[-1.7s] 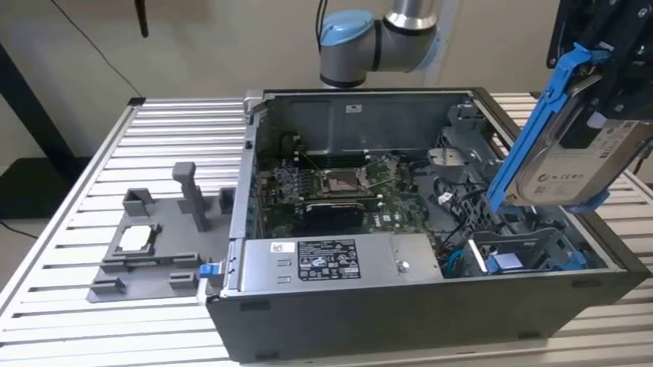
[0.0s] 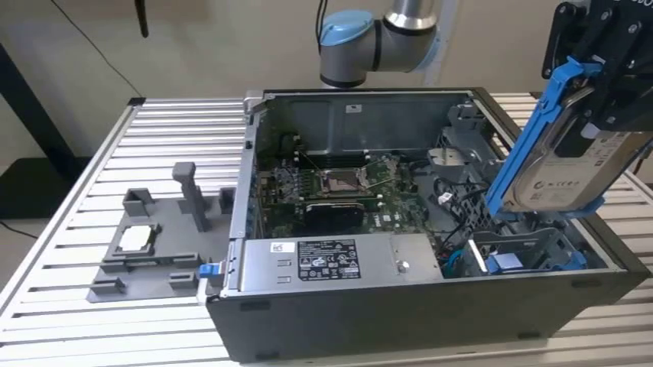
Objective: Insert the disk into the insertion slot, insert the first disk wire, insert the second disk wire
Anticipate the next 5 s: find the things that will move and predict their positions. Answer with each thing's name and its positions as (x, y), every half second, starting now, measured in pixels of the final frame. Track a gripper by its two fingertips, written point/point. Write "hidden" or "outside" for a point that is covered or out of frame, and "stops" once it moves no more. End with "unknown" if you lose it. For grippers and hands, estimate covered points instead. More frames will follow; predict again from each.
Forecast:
hard disk in blue caddy: (575, 145) (573, 148) (571, 152) (569, 155) (566, 159) (564, 166) (561, 173) (558, 179) (556, 186) (553, 190) (552, 193)
gripper: (551, 137)/(567, 153) (550, 139)/(565, 155) (549, 141)/(564, 158) (546, 146)/(561, 162) (544, 150)/(558, 166) (541, 155)/(555, 172) (537, 162)/(551, 179) (537, 168)/(551, 185) (537, 175)/(550, 191) (534, 181)/(547, 198) (534, 183)/(546, 199)

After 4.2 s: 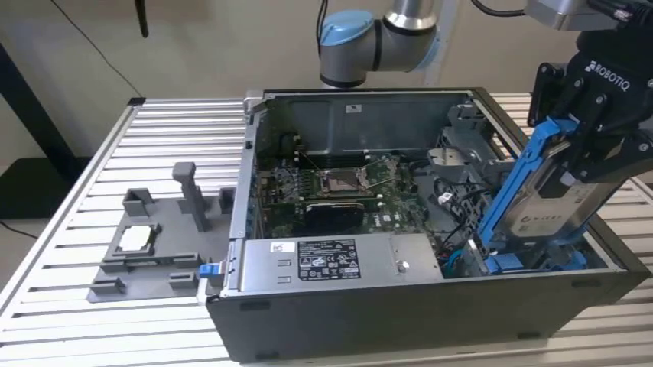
hard disk in blue caddy: (554, 189) (553, 192) (551, 195) (549, 199) (546, 205) (543, 210) (540, 216) (539, 218) (534, 228) (527, 242) (507, 277)
gripper: (536, 177)/(549, 194) (534, 182)/(546, 198) (533, 185)/(545, 201) (531, 187)/(543, 203) (529, 192)/(541, 209) (526, 198)/(537, 214) (522, 204)/(533, 220) (520, 207)/(531, 223) (520, 207)/(531, 223) (519, 205)/(532, 225) (517, 201)/(535, 228)

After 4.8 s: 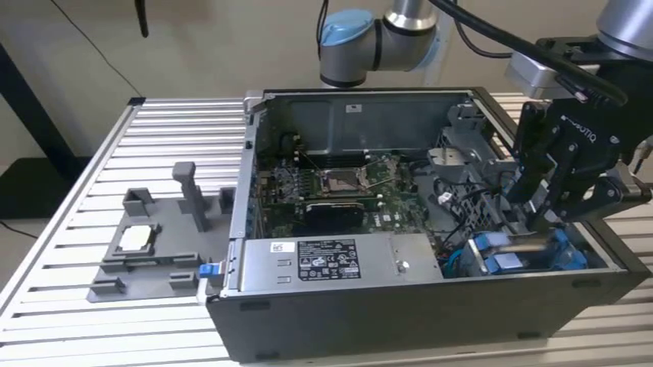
gripper: (517, 201)/(535, 228) (517, 201)/(535, 228) (517, 201)/(535, 228) (517, 201)/(535, 228) (518, 199)/(536, 226) (522, 193)/(541, 220) (524, 191)/(542, 217) (523, 185)/(540, 211) (521, 176)/(537, 203) (530, 174)/(546, 200) (539, 173)/(556, 199)

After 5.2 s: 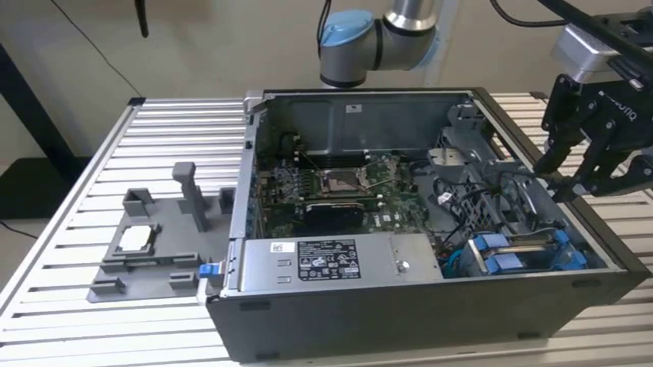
gripper: (542, 172)/(559, 199) (549, 172)/(568, 198) (551, 172)/(570, 198) (553, 176)/(567, 194) (557, 181)/(562, 189) (556, 186)/(561, 192) (551, 192)/(555, 199) (547, 199)/(552, 205) (548, 204)/(553, 211) (548, 205)/(553, 212) (543, 210)/(547, 217)

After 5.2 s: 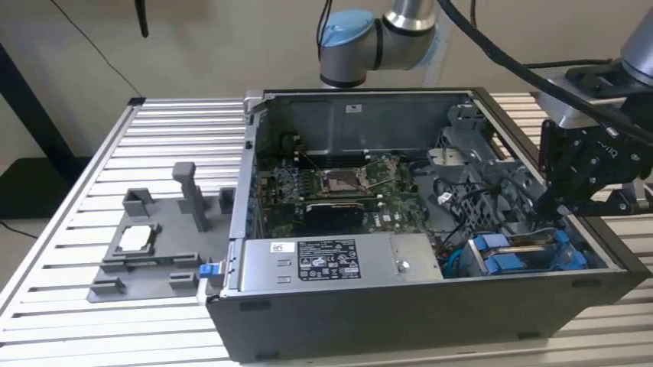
gripper: (542, 212)/(546, 219) (540, 216)/(545, 222) (538, 220)/(543, 227) (538, 224)/(542, 231) (538, 226)/(542, 233) (537, 228)/(542, 234) (536, 230)/(541, 236) (535, 232)/(539, 239) (535, 232)/(539, 239) (537, 227)/(543, 236) (543, 215)/(552, 226)

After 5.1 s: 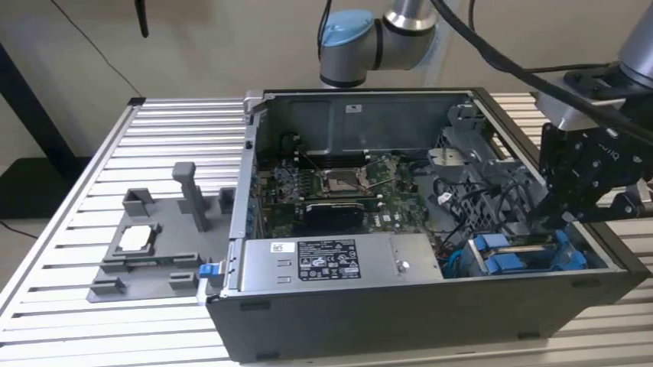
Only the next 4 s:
gripper: (544, 213)/(553, 224) (550, 202)/(559, 214) (550, 202)/(559, 213) (544, 198)/(553, 209) (534, 190)/(542, 200) (521, 183)/(529, 194) (511, 182)/(519, 192) (502, 182)/(510, 192) (496, 182)/(504, 192)

